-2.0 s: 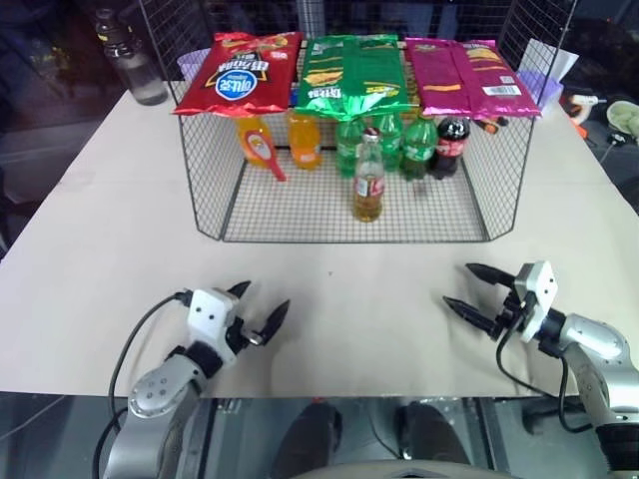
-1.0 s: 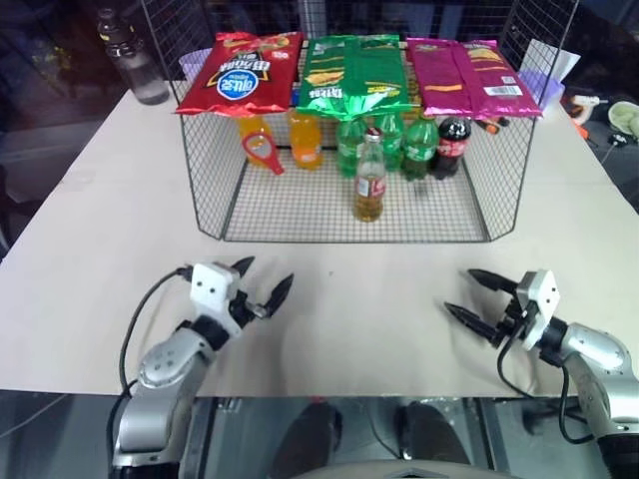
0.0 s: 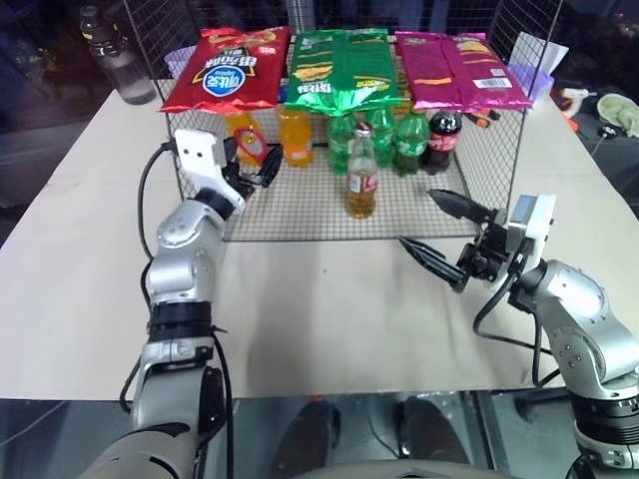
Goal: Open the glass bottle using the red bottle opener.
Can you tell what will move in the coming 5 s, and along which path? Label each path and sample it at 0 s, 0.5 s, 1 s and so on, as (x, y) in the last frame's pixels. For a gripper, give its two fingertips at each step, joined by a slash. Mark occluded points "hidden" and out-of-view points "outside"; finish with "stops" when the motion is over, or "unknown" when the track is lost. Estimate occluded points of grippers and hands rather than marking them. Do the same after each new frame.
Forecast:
red bottle opener: (254, 150) (254, 149) (255, 148) (260, 148) (265, 152) (264, 141) (320, 195) (354, 238) (364, 246) (389, 241) (426, 230)
left gripper: (236, 138)/(281, 145) (230, 135)/(274, 142) (238, 137)/(266, 141) (252, 141)/(258, 142) (255, 145)/(261, 147) (253, 133)/(258, 135) (313, 187)/(317, 189) (348, 226)/(351, 230) (363, 234)/(366, 238) (354, 211)/(361, 216) (333, 169)/(348, 177)
right gripper: (427, 191)/(398, 237) (426, 200)/(398, 243) (427, 200)/(398, 243) (427, 200)/(398, 244) (427, 203)/(398, 245) (427, 204)/(398, 246) (404, 225)/(380, 260) (377, 253)/(361, 290) (365, 262)/(356, 284) (385, 260)/(380, 268) (420, 248)/(415, 253)

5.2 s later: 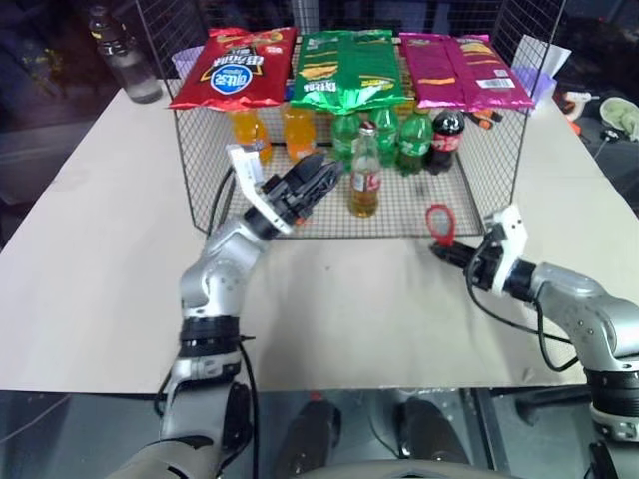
red bottle opener: (441, 226) (461, 217) (463, 219) (463, 221) (461, 221) (459, 222) (461, 221) (458, 221) (453, 222) (450, 223) (448, 225)
glass bottle with amber drink: (364, 174) (362, 174) (362, 174) (362, 173) (362, 173) (362, 173) (366, 173) (365, 174) (364, 172) (358, 184) (352, 199)
red metal bottle cap: (367, 126) (365, 124) (365, 124) (365, 124) (365, 124) (365, 124) (369, 124) (366, 126) (365, 124) (359, 135) (351, 149)
left gripper: (324, 153)/(342, 162) (339, 143)/(368, 157) (355, 149)/(385, 165) (357, 144)/(388, 160) (359, 139)/(390, 155) (360, 135)/(392, 151) (363, 130)/(389, 141) (361, 130)/(385, 140) (359, 125)/(384, 134) (352, 135)/(378, 143) (345, 149)/(371, 158)
right gripper: (434, 243)/(429, 247) (452, 234)/(446, 238) (453, 235)/(447, 239) (453, 237)/(447, 241) (452, 237)/(446, 241) (450, 237)/(444, 242) (452, 237)/(446, 241) (450, 237)/(444, 241) (445, 237)/(439, 241) stops

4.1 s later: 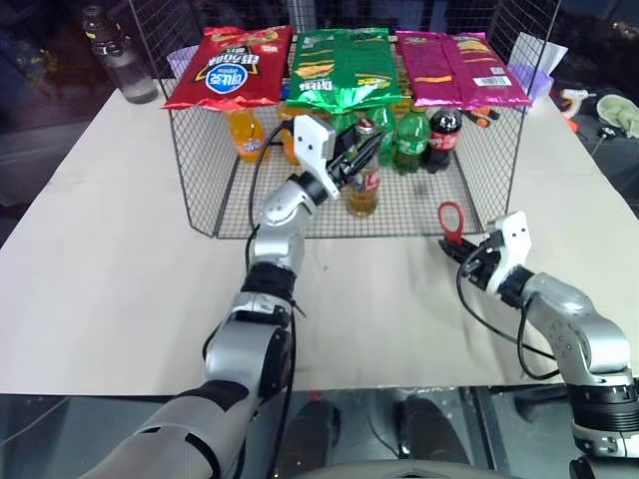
red bottle opener: (451, 222) (450, 223) (448, 225) (446, 227) (443, 229) (440, 227) (427, 212) (410, 194) (386, 185) (369, 193) (365, 194)
glass bottle with amber drink: (363, 172) (357, 187) (351, 202) (344, 218) (344, 228) (345, 229) stops
red metal bottle cap: (365, 124) (357, 138) (349, 152) (342, 169) (340, 186) (344, 187) (349, 185) (351, 185) (350, 188) stops
left gripper: (358, 124)/(383, 132) (351, 138)/(377, 146) (343, 152)/(370, 161) (337, 167)/(364, 177) (336, 183)/(362, 193) (338, 186)/(364, 203) (342, 188)/(364, 203) (343, 190)/(363, 204) (341, 192)/(362, 207) stops
right gripper: (444, 237)/(438, 242) (443, 239)/(437, 243) (441, 240)/(435, 244) (440, 242)/(434, 245) (437, 243)/(431, 247) (434, 242)/(428, 245) (424, 225)/(418, 230) (410, 205)/(403, 211) (389, 188)/(382, 197) (374, 186)/(370, 197) (371, 183)/(370, 198)

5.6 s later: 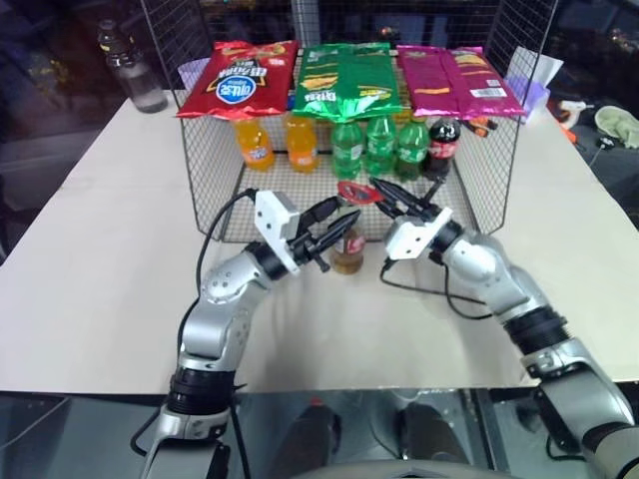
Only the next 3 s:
red bottle opener: (361, 194) (345, 190) (383, 155) (400, 175) (400, 185) (420, 213) (420, 242)
red metal bottle cap: (347, 195) (340, 196) hidden hidden hidden (292, 267) (292, 267)
left gripper: (340, 197)/(360, 211) (341, 197)/(368, 206) (348, 194)/(368, 208) (343, 205)/(370, 229) (338, 210)/(372, 233) (316, 223)/(344, 248) (299, 230)/(326, 254)
right gripper: (369, 178)/(372, 199) (351, 163)/(358, 177) (389, 139)/(390, 159) (403, 170)/(399, 181) (403, 179)/(399, 190) (421, 217)/(415, 225) (419, 250)/(413, 258)

